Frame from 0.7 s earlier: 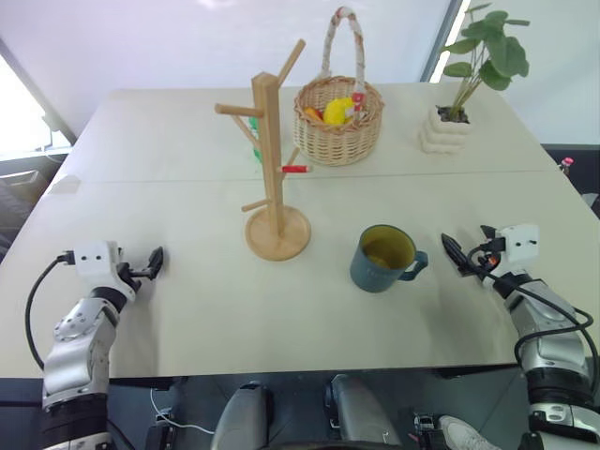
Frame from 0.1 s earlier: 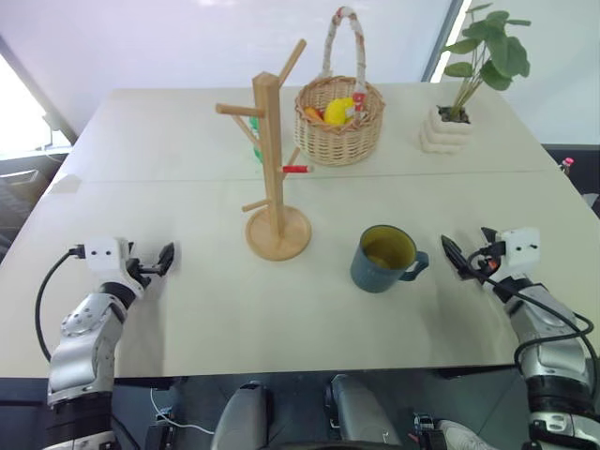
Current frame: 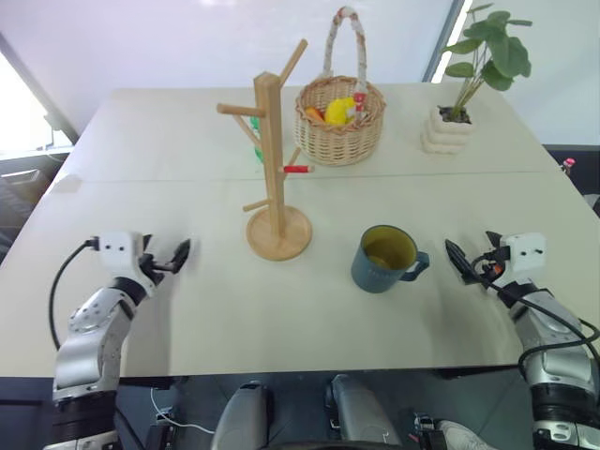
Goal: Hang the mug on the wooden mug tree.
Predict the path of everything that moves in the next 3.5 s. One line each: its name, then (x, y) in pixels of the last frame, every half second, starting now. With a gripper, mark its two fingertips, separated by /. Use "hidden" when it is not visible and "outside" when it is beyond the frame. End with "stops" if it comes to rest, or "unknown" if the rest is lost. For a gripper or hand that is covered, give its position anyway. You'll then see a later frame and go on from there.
blue mug with olive interior: (385, 259) (385, 259) (386, 259) (383, 263) (348, 267) (324, 244) (300, 222) (280, 203)
left gripper: (190, 239)/(152, 234) (255, 272)/(227, 250) (308, 299)/(288, 263) (310, 304)/(288, 266) (292, 294)/(269, 262) (280, 282)/(255, 250) (268, 269)/(242, 237) (258, 259)/(231, 228)
right gripper: (445, 239)/(486, 232) (423, 260)/(462, 247) (407, 275)/(440, 259) (405, 268)/(420, 257) (370, 245)/(376, 238) (344, 221)/(349, 215) (318, 198)/(323, 191) (297, 179)/(302, 172)

